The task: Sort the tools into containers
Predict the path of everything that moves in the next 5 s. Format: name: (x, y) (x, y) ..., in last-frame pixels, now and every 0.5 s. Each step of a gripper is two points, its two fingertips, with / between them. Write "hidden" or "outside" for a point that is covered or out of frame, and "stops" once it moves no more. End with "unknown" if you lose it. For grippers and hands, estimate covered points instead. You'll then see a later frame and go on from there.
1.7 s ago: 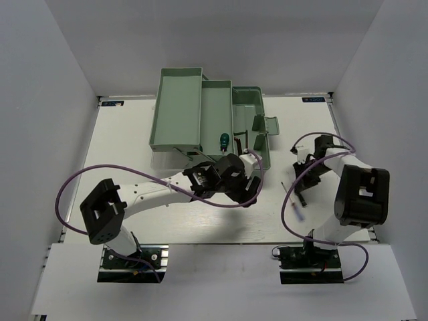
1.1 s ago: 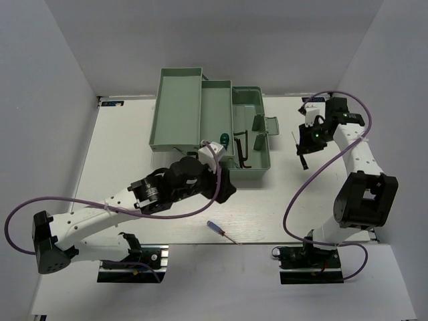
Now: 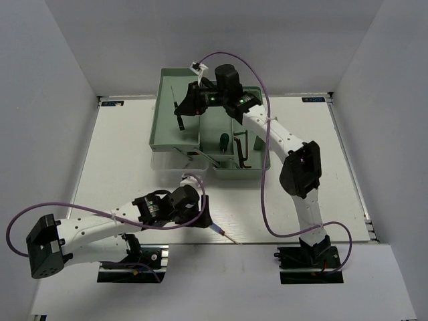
thin black and green screwdriver: (178, 110) (171, 117) (164, 123) (157, 130) (157, 130) hidden hidden (157, 130) stops
blue-handled screwdriver: (223, 232) (226, 230) (229, 228) (234, 226) (253, 200) hidden hidden (178, 106) (175, 106) stops
robot's left gripper: (195, 220)/(212, 222) (204, 226)/(223, 222) (215, 234)/(228, 228) (231, 227)/(234, 225) (259, 195)/(263, 195) (206, 100)/(209, 99) (171, 89)/(174, 88) (165, 96)/(184, 90) (117, 139)/(130, 130) (128, 219)/(142, 204) (147, 220)/(159, 206)
robot's right gripper: (175, 112)/(177, 110) (197, 108)/(206, 104) (244, 129)/(254, 122) (259, 138)/(269, 131) (280, 151)/(293, 144) (295, 163)/(295, 163) (275, 175)/(279, 172) (259, 174)/(264, 164) (218, 191)/(212, 175) (170, 188)/(165, 173) (166, 176)/(164, 168)

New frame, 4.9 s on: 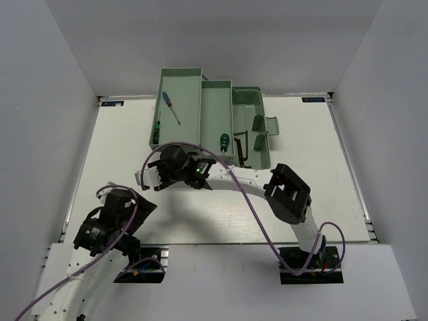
thin black and green screwdriver: (157, 130) (167, 130) (177, 130) (190, 128) (200, 127) hidden hidden hidden hidden hidden hidden
blue-handled screwdriver: (171, 108) (178, 108) (185, 108) (196, 106) (203, 106) (210, 106) (215, 107) hidden hidden hidden hidden
green toolbox with clear lid: (211, 126) (215, 124) (219, 123) (221, 121) (223, 120) (229, 118) (237, 116) (255, 121) (253, 121) (250, 121) (248, 121)
stubby green screwdriver: (224, 142) (232, 141) (240, 139) (248, 138) hidden hidden hidden hidden hidden hidden hidden
robot's left gripper: (142, 220)/(155, 205) (154, 220)/(165, 206) (162, 214)/(173, 201) (168, 200)/(174, 190) (175, 162)/(180, 153) (178, 152)/(183, 143) (188, 103)/(193, 95) (223, 101)/(228, 94) (190, 120)/(198, 113) (183, 153)/(192, 146) (174, 164)/(188, 156)
robot's right gripper: (161, 175)/(158, 164) (169, 171)/(169, 171) (181, 169)/(181, 169) (189, 162)/(189, 162) (197, 163)/(197, 162) (208, 149)/(208, 149) (292, 109)/(292, 109) (293, 135)/(293, 135) (284, 144)/(284, 144) (280, 148)/(280, 148) (286, 152)/(291, 152)

